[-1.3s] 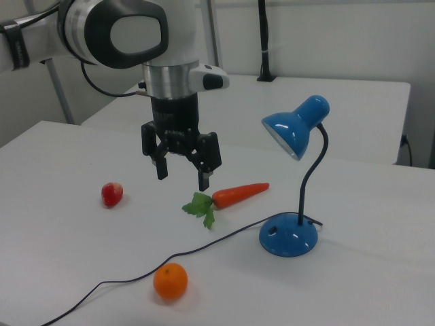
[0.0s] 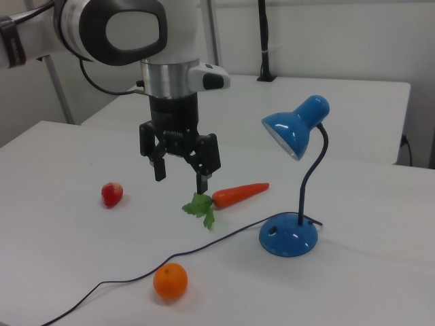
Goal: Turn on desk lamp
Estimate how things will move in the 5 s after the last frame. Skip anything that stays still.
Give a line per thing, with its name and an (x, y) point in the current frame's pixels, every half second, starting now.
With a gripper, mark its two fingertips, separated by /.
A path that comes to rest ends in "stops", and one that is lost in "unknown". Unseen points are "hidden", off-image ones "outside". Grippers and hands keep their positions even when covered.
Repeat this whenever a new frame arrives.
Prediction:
gripper: (201, 191)/(163, 180) (199, 193)/(162, 180) (191, 189)/(171, 180) (215, 186)/(215, 186) (232, 202)/(232, 202) (250, 215)/(250, 214) (263, 220)/(263, 220) (269, 219)/(268, 219) (273, 219)/(273, 219) (274, 225)/(274, 224) (278, 227)/(277, 227)

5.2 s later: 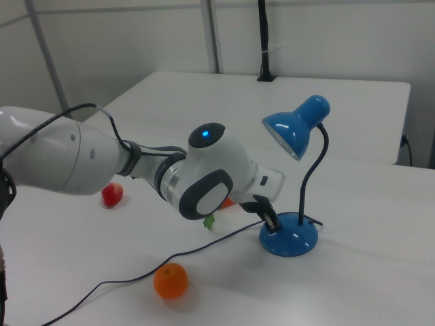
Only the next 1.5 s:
gripper: (278, 227)/(278, 227) (280, 226)/(280, 226) (279, 222)/(279, 222) (252, 211)/(251, 211)

